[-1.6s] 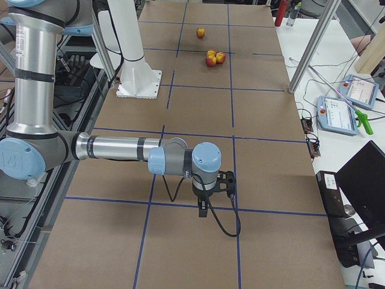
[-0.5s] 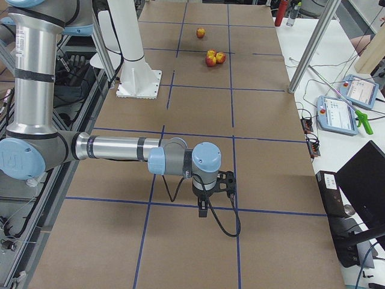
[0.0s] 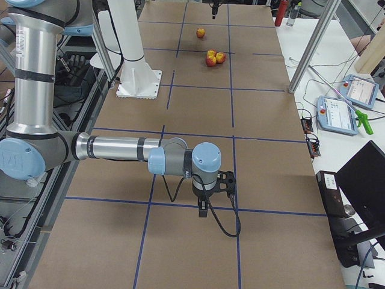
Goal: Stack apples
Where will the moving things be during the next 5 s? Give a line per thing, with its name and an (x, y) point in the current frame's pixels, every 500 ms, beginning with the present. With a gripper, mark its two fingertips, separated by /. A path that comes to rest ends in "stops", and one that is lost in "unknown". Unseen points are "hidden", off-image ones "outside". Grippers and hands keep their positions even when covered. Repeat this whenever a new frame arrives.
red-yellow apple: (200, 33) (200, 33) (200, 33) (200, 33) (201, 33) (201, 33) (203, 35) (207, 40) (211, 45) (212, 47) (212, 49)
right gripper: (214, 19)/(214, 16) (208, 26)/(209, 22) (204, 31)/(206, 27) (202, 34)/(203, 30) (201, 35)/(202, 31) (202, 35)/(203, 31) (205, 38)/(205, 34) (209, 43)/(209, 39) (214, 48)/(213, 44) (215, 50)/(213, 46) (215, 52)/(213, 48)

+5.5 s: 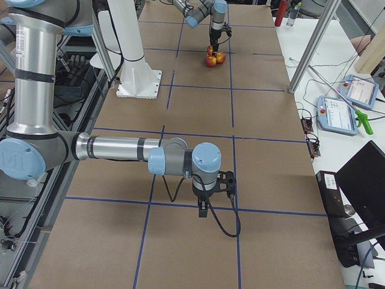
right gripper: (215, 53)/(213, 49) (215, 53)/(214, 48) (218, 44)/(216, 39) (220, 34)/(219, 29) (223, 23)/(221, 19) outside outside outside outside outside outside

